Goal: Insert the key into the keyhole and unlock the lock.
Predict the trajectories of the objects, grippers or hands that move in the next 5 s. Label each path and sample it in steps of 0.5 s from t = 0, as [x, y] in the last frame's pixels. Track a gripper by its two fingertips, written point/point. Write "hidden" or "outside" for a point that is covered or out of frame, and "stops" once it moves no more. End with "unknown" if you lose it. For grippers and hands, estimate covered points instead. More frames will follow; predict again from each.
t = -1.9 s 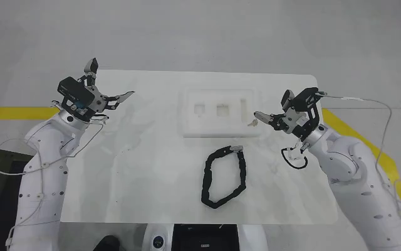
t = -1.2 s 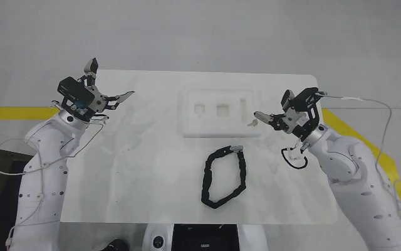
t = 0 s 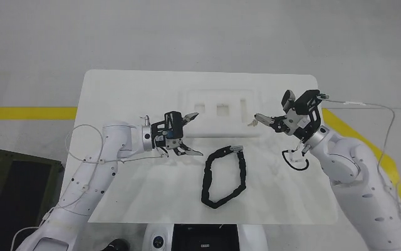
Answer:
black chain lock: [224, 176] [224, 176] [224, 176] [224, 176] [224, 176] [224, 176] [224, 176] [224, 176] [225, 174] [224, 169] [219, 161]
left gripper: [199, 114]/[203, 155] [202, 115]/[206, 158] [211, 128]/[211, 169] [233, 136]/[231, 174] [238, 139]/[235, 172] [240, 142]/[237, 169] [240, 141]/[238, 165] [241, 143]/[240, 158] [242, 146]/[241, 151] [239, 141]/[238, 145] [229, 133]/[229, 137]
right gripper: [289, 90]/[255, 115] [310, 100]/[276, 125] [315, 101]/[280, 127] stops

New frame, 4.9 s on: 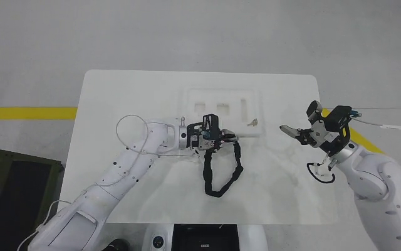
black chain lock: [223, 164] [200, 147] [190, 149] [190, 149] [190, 149] [190, 149] [190, 149] [191, 151] [192, 151] [190, 142] [192, 145]
small metal key: [253, 123] [253, 123] [253, 123] [253, 123] [253, 123] [253, 123] [258, 118] [266, 114] [267, 107] [244, 114] [231, 120]
white foam tray: [221, 113] [221, 113] [221, 113] [221, 113] [221, 113] [221, 113] [224, 111] [234, 110] [239, 109] stops
left gripper: [236, 136]/[236, 139] [203, 122]/[203, 127] [190, 124]/[190, 128] [190, 124]/[190, 128] [190, 124]/[190, 128] [190, 124]/[190, 128] [190, 124]/[190, 128] [192, 125]/[192, 130] [192, 124]/[192, 130] [188, 115]/[189, 121] [189, 119]/[191, 126]
right gripper: [315, 101]/[280, 127] [315, 101]/[280, 127] [309, 104]/[275, 130] [274, 107]/[248, 132] [259, 116]/[247, 128] [255, 119]/[252, 123] [261, 114]/[258, 117] [268, 109]/[266, 113] [270, 102]/[268, 106] [249, 110]/[247, 113] [236, 115]/[234, 118]

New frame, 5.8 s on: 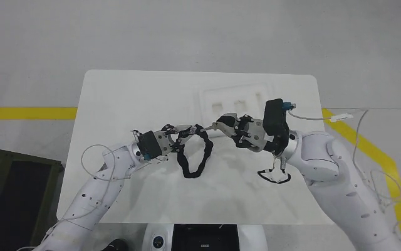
black chain lock: [194, 151] [194, 153] [195, 155] [195, 156] [195, 156] [194, 156] [193, 156] [193, 156] [193, 156] [193, 158] [193, 160]
small metal key: [209, 128] [205, 129] [201, 129] [198, 130] [196, 130] [195, 131] [196, 131] [197, 131] stops
right gripper: [215, 123]/[212, 126] [210, 124]/[207, 127] [204, 125]/[202, 128] [201, 126]/[199, 129] [199, 126]/[197, 129] [197, 127]/[195, 130] [202, 117]/[193, 131] [208, 104]/[191, 133] [211, 97]/[191, 133] [206, 114]/[200, 126] [201, 122]/[201, 125]

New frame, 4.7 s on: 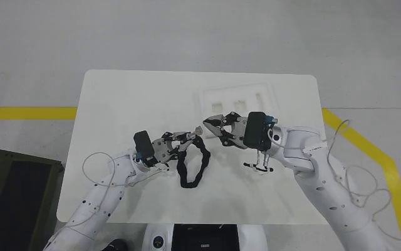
right gripper: [204, 120]/[203, 123] [200, 124]/[200, 126] [197, 124]/[196, 127] [199, 120]/[199, 123] [199, 121]/[199, 124] [199, 122]/[199, 125] [198, 125]/[198, 127] [198, 128]/[198, 130] [199, 130]/[199, 133] stops

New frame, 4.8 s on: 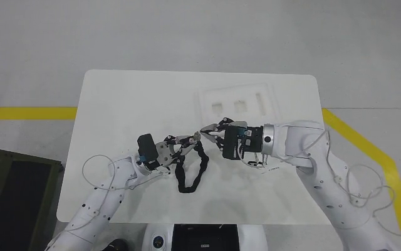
black chain lock: [191, 164] [191, 164] [191, 164] [192, 164] [192, 164] [192, 164] [192, 163] [192, 163] [189, 159] [183, 157] [182, 157]
small metal key: [197, 136] [198, 136] [201, 136] [203, 137] [204, 139] [204, 140] [202, 139] [201, 136] [188, 125] [167, 115] [166, 113]
left gripper: [192, 136]/[194, 144] [192, 136]/[195, 144] [193, 136]/[197, 145] [195, 136]/[199, 145] [197, 136]/[201, 145] [199, 137]/[201, 145] [198, 136]/[200, 143] [197, 133]/[198, 140] [184, 125]/[186, 132] [162, 117]/[167, 124] [156, 115]/[167, 126]
right gripper: [200, 130]/[200, 132] [199, 127]/[200, 138] [200, 127]/[202, 139] [202, 131]/[204, 138] [201, 135]/[203, 139] [200, 140]/[202, 142] [199, 139]/[201, 141] [197, 132]/[201, 146] [209, 110]/[207, 148] [239, 91]/[220, 136] [257, 91]/[230, 132]

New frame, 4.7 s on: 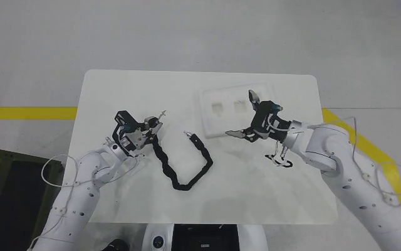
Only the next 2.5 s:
left gripper: [157, 118]/[162, 124] [155, 113]/[170, 128] [128, 96]/[157, 124] [95, 89]/[133, 114] [62, 82]/[110, 104] [29, 75]/[86, 95]
right gripper: [250, 90]/[226, 132] [261, 92]/[234, 131] [279, 85]/[243, 120] [300, 83]/[259, 113] [321, 82]/[275, 106] [343, 81]/[291, 99]

